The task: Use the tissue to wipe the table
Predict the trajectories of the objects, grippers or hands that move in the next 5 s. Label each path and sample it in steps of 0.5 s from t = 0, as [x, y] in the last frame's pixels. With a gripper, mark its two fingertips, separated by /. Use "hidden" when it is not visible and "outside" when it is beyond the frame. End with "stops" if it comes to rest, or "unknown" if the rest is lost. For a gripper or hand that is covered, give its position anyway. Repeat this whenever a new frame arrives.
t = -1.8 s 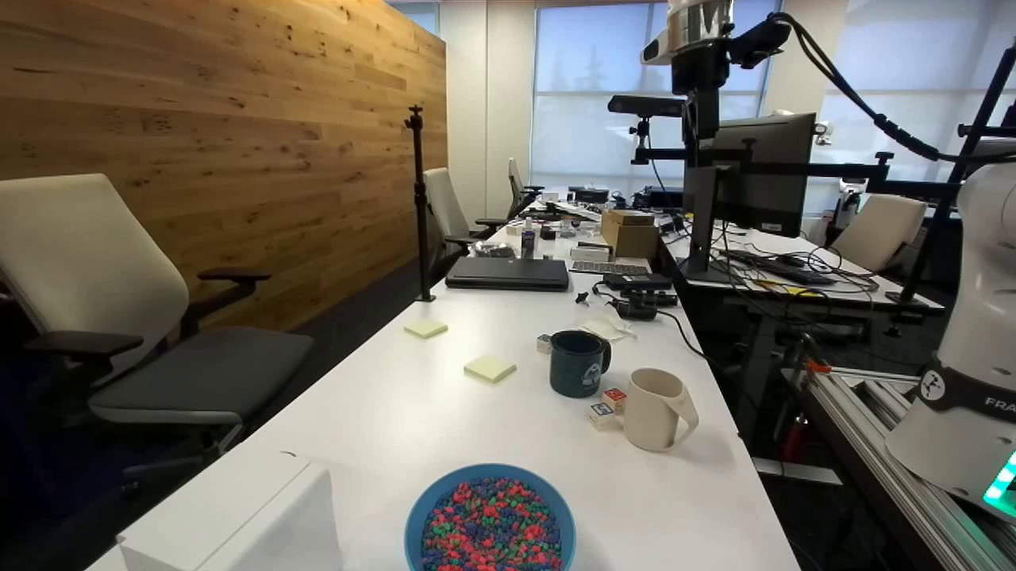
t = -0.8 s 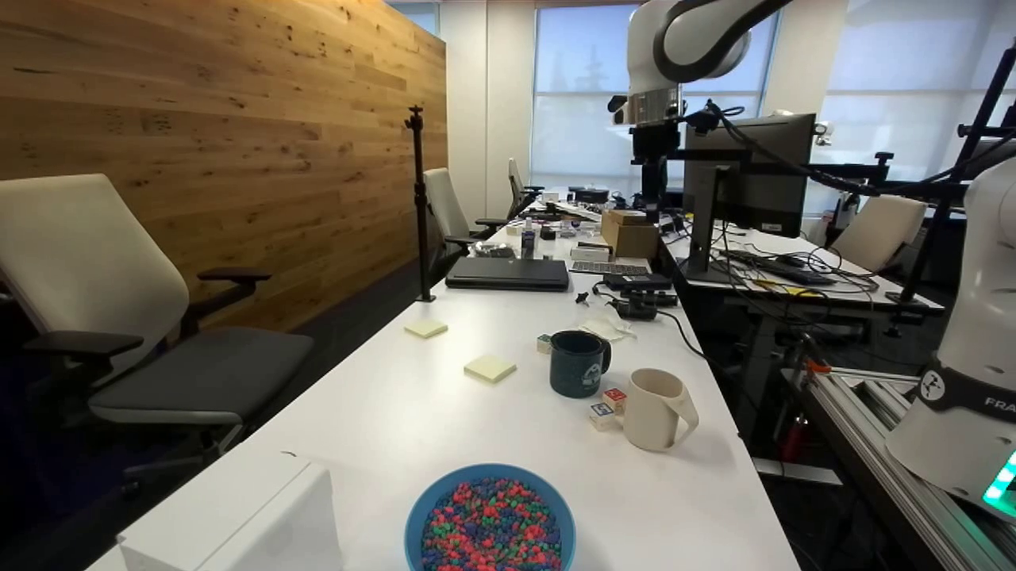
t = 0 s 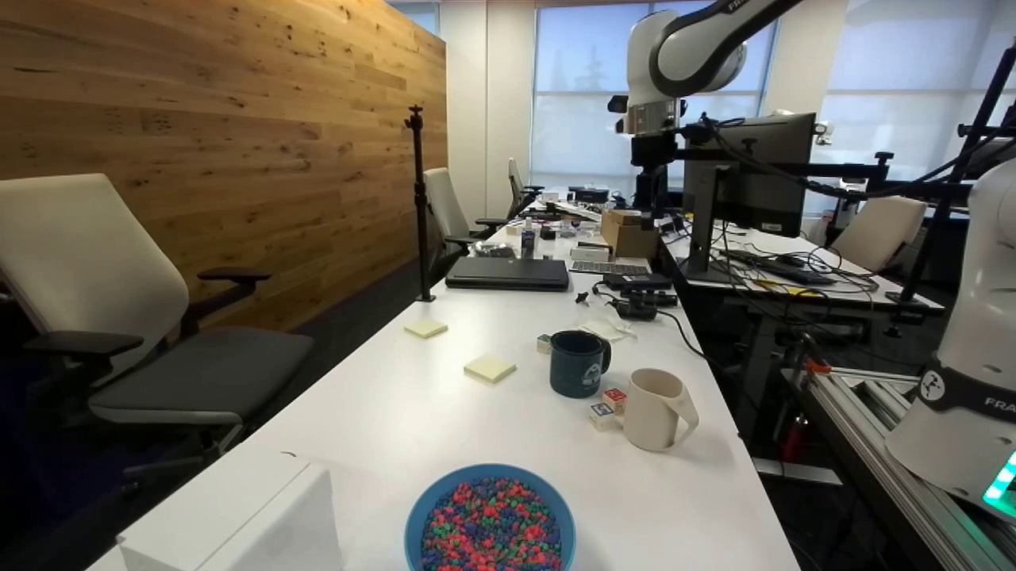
gripper: [657, 218]/[647, 230] [648, 248]/[626, 260] [636, 266]/[605, 274] [637, 267]/[601, 271] [639, 276]/[603, 280] [634, 275]/[598, 279] [624, 296]/[590, 301] [615, 304]/[582, 308] [613, 313]/[579, 315] [610, 318]/[577, 320] [604, 320]/[577, 322]

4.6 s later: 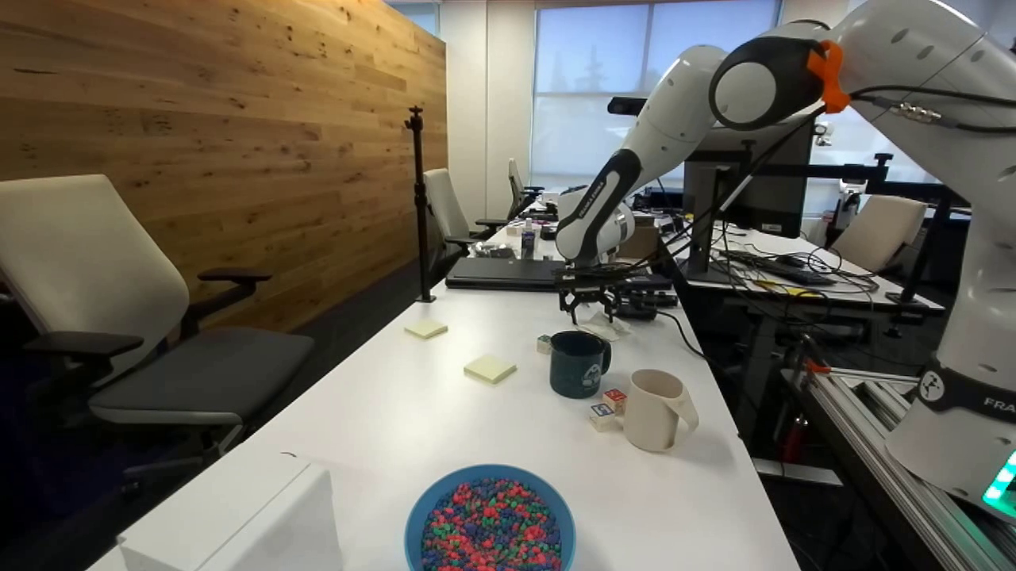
gripper: [610, 319]/[576, 322] [601, 320]/[578, 321] [591, 321]/[585, 322] [590, 321]/[589, 321] [595, 312]/[579, 312] [614, 310]/[580, 313] [632, 317]/[599, 323] [627, 320]/[597, 325] [616, 322]/[603, 323] [610, 320]/[607, 320] [607, 320]/[604, 320]

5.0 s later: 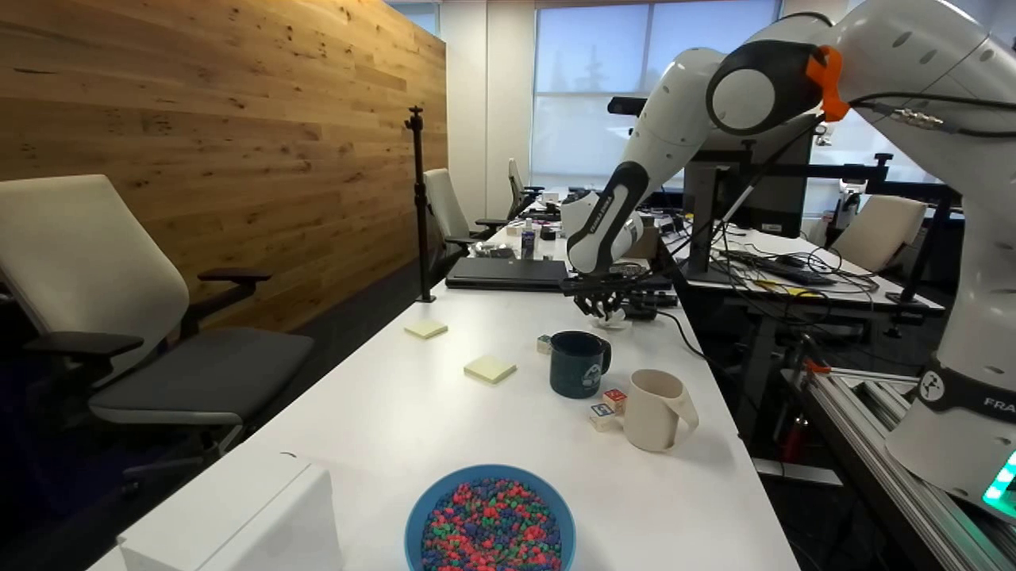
white tissue: [610, 324] [599, 324] [590, 325] [594, 327] [607, 329] [618, 325] [616, 322] [603, 323] [588, 323] [579, 327] [581, 331]
gripper: [607, 320]/[604, 320] [594, 322]/[591, 322] [583, 324]/[580, 325] [585, 330]/[582, 330] [602, 328]/[599, 329] [613, 329]/[610, 330] [611, 322]/[608, 322] [596, 320]/[593, 321] [579, 322]/[576, 322] [566, 328]/[563, 329] [567, 332]/[564, 332]

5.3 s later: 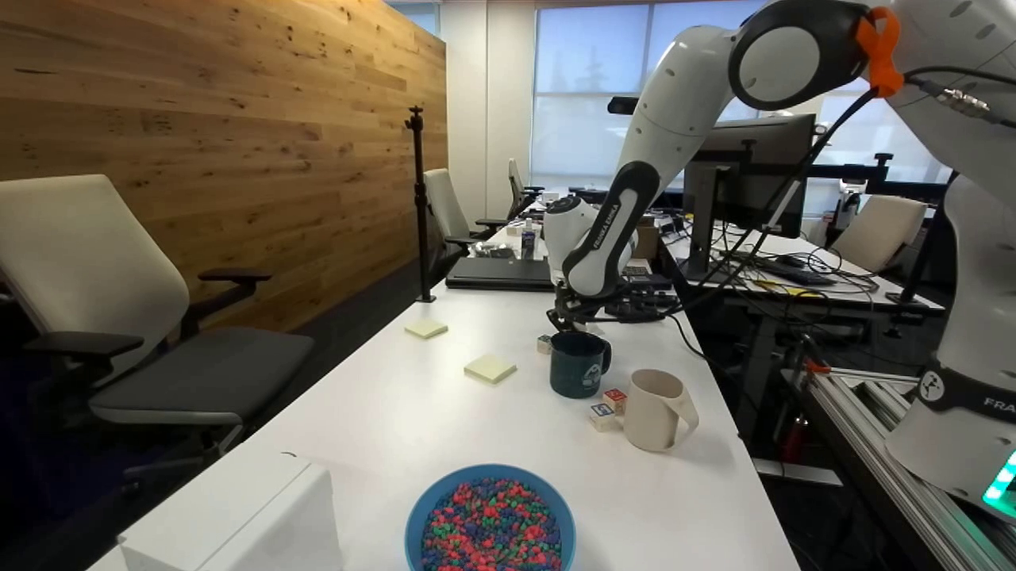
white tissue: [586, 333] [600, 331] [606, 327] [602, 324] [591, 324] [580, 327] [575, 330] [581, 336] [594, 335] [607, 329] [599, 326]
gripper: [577, 333]/[574, 334] [593, 331]/[590, 332] [600, 326]/[598, 327] [596, 323]/[593, 324] [583, 324]/[581, 324] [570, 327]/[568, 328] [567, 331]/[564, 331] [576, 334]/[573, 336] [592, 334]/[590, 335] [605, 328]/[603, 330] [600, 323]/[597, 324]

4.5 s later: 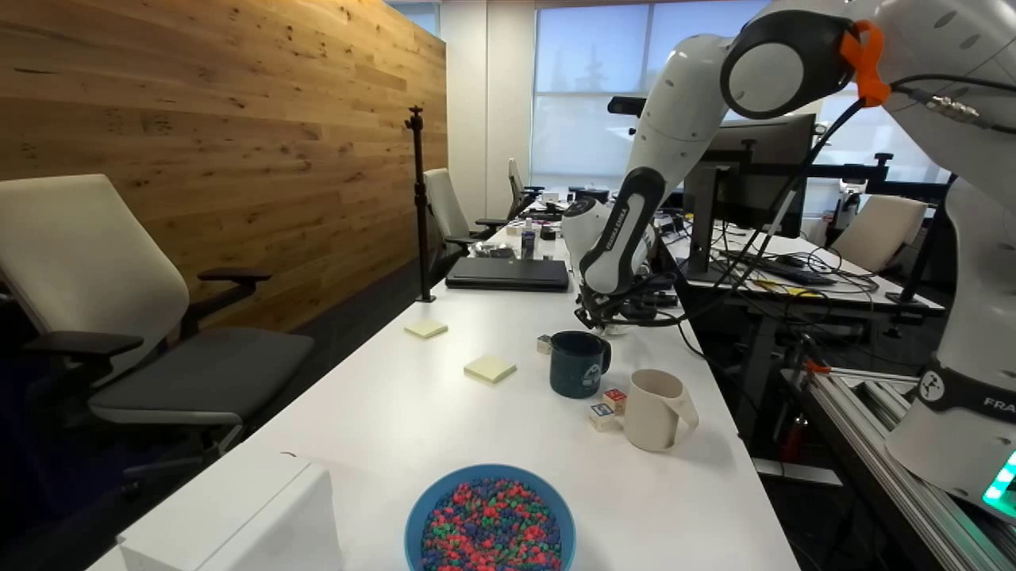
white tissue: [608, 328] [599, 326] [590, 324] [581, 325] [572, 328] [577, 329] [586, 329] [595, 330] stops
gripper: [606, 328]/[603, 329] [599, 323]/[596, 324] [582, 323]/[580, 324] [571, 328]/[568, 329] [564, 331]/[561, 332] [568, 334]/[565, 335] [584, 332]/[581, 333] [590, 330]/[584, 333] [604, 317]/[581, 326] [606, 289]/[573, 301] [586, 274]/[556, 290]

